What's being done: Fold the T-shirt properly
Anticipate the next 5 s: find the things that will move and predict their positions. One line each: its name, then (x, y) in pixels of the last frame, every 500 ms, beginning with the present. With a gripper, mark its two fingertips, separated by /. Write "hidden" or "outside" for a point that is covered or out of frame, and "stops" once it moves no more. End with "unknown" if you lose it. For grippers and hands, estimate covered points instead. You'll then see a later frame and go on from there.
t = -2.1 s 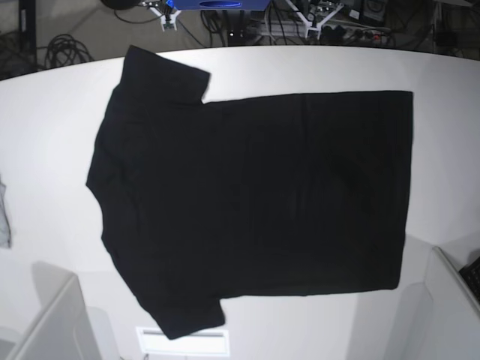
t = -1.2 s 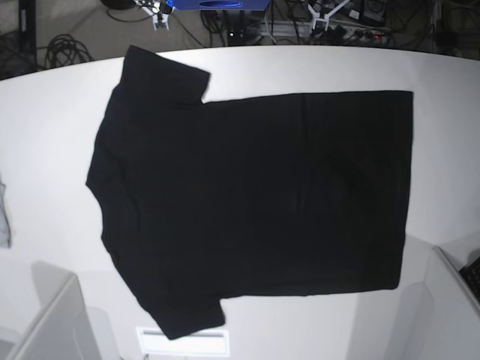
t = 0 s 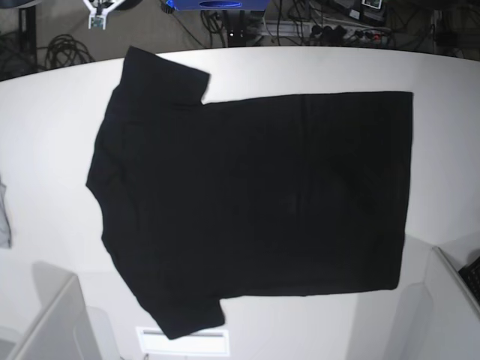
robot's left gripper: (361, 7)/(361, 7) (357, 29)/(357, 29) (418, 87)/(418, 87) (456, 81)/(435, 89) (454, 88)/(426, 97) (443, 93)/(416, 103) (422, 98)/(398, 108) (403, 112)/(380, 120) (388, 113)/(378, 116) (382, 112)/(382, 112) (381, 87)/(380, 87)
robot's right gripper: (106, 11)/(106, 10) (83, 62)/(83, 62) (108, 101)/(108, 101) (104, 112)/(86, 102) (122, 106)/(107, 98) (143, 98)/(130, 92) (138, 89)/(138, 89) (138, 88)/(138, 88) (138, 88)/(138, 88) (134, 87)/(133, 87) (121, 73)/(121, 73)

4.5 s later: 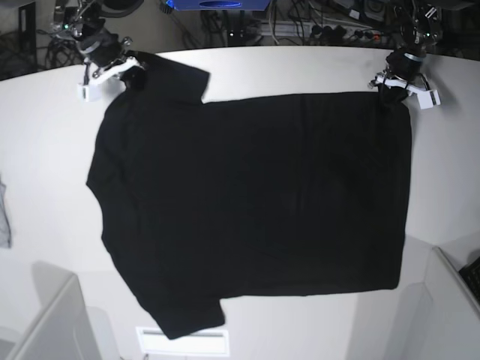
black T-shirt: (245, 193) (246, 187) (247, 180) (248, 173) (249, 187) (251, 195) (253, 200) (256, 204) (256, 206) stops
robot's left gripper: (382, 112)/(382, 112) (381, 87)/(380, 87) (385, 87)/(384, 87) (394, 103)/(394, 103) (397, 120)/(397, 120) (403, 130)/(403, 130) (404, 137)/(404, 137) (405, 150)/(404, 150) (406, 159)/(406, 159) (400, 169)/(400, 169) (401, 175)/(393, 178)
robot's right gripper: (134, 87)/(133, 87) (121, 73)/(121, 73) (122, 78)/(122, 78) (125, 104)/(125, 103) (118, 129)/(117, 129) (119, 152)/(118, 151) (129, 165)/(129, 165) (137, 178)/(137, 178) (138, 189)/(138, 189) (140, 190)/(139, 190) (143, 197)/(131, 190)

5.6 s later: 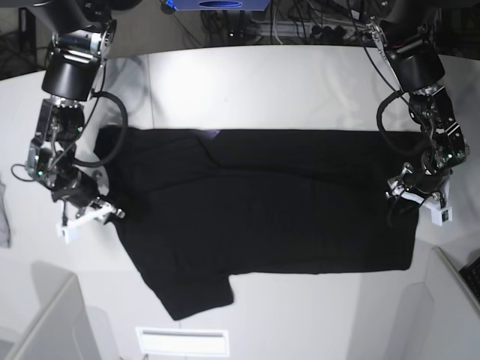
black T-shirt: (256, 209) (256, 209) (256, 209) (256, 209) (256, 209) (256, 209) (256, 202) (256, 190) (256, 177) (256, 164) (257, 151)
robot's left gripper: (414, 205)/(394, 213) (467, 195)/(448, 207) (445, 129)/(430, 141) (424, 134)/(409, 146) (424, 145)/(411, 158) (422, 153)/(409, 166) (414, 154)/(413, 155) (416, 140)/(415, 140) (420, 113)/(419, 114) (422, 93)/(421, 94) (422, 83)/(421, 84)
robot's right gripper: (120, 226)/(109, 218) (81, 197)/(72, 188) (91, 140)/(80, 121) (103, 137)/(92, 117) (108, 151)/(98, 132) (113, 157)/(104, 141) (110, 145)/(109, 144) (105, 133)/(104, 132) (102, 108)/(101, 107) (100, 89)/(100, 88) (100, 79)/(99, 78)

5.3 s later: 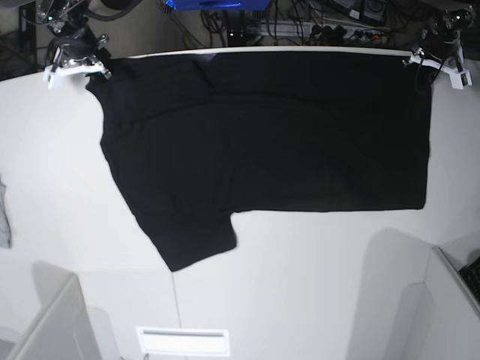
robot's left gripper: (423, 79)/(421, 80) (452, 66)/(434, 77) outside outside/(475, 185) (470, 218)/(447, 224) (457, 216)/(434, 221) (455, 200)/(432, 205) (447, 199)/(424, 203) (441, 198)/(420, 205) (435, 201)/(415, 210) (425, 205)/(411, 209)
robot's right gripper: (100, 80)/(99, 79) (90, 85)/(80, 71) (44, 126)/(34, 112) (59, 191)/(44, 174) (100, 238)/(83, 221) (148, 243)/(128, 234) (174, 243)/(152, 237) (161, 235)/(160, 235) stops

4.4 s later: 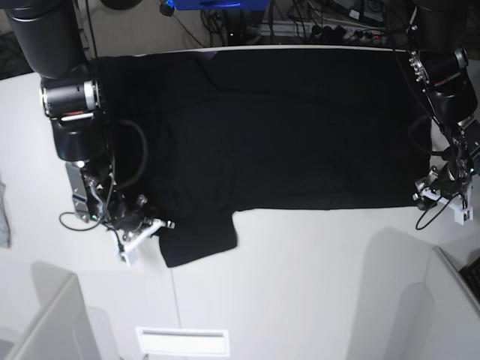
black T-shirt: (257, 141) (257, 141) (257, 140) (258, 139) (259, 137) (263, 134) (263, 125) (263, 115) (264, 106) (263, 100) (263, 97)
robot's left gripper: (437, 200)/(417, 209) (429, 204)/(408, 211) (416, 207)/(415, 207) (427, 208)/(426, 208) (426, 207)/(425, 207) (438, 199)/(436, 199) (445, 185)/(444, 185) (450, 173)/(449, 174) (452, 152)/(450, 152) (451, 140)/(449, 140) (442, 117)/(440, 117)
robot's right gripper: (161, 235)/(160, 234) (161, 234)/(160, 234) (157, 234)/(156, 233) (147, 237)/(146, 237) (149, 233)/(148, 233) (131, 231)/(130, 231) (122, 213)/(121, 213) (119, 190)/(119, 189) (121, 165)/(120, 165) (123, 136)/(123, 136) (116, 117)/(115, 117)

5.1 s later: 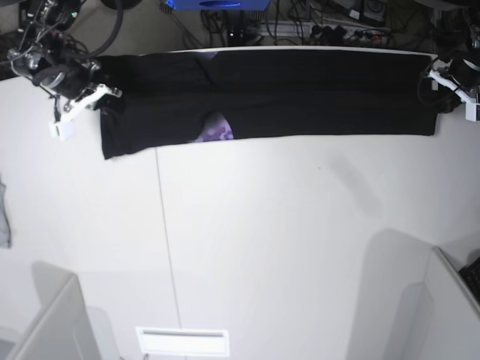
black T-shirt: (263, 97) (263, 96) (263, 95) (264, 98) (265, 113) (267, 128) (264, 153) (260, 170) (253, 168) stops
robot's left gripper: (440, 113)/(438, 113) (438, 102)/(436, 102) (436, 102)/(435, 102) (448, 108)/(432, 107) (425, 100)/(425, 100) (417, 118)/(417, 118) (409, 155)/(409, 155) (404, 175)/(404, 175) (420, 187)/(420, 188) (461, 163)/(441, 169) (433, 169)/(411, 178)
robot's right gripper: (116, 117)/(115, 117) (121, 103)/(121, 103) (125, 97)/(118, 95) (120, 105)/(113, 102) (130, 104)/(130, 104) (132, 127)/(132, 127) (128, 164)/(127, 164) (124, 183)/(124, 183) (112, 193)/(112, 193) (118, 179)/(118, 179) (126, 169)/(125, 169)

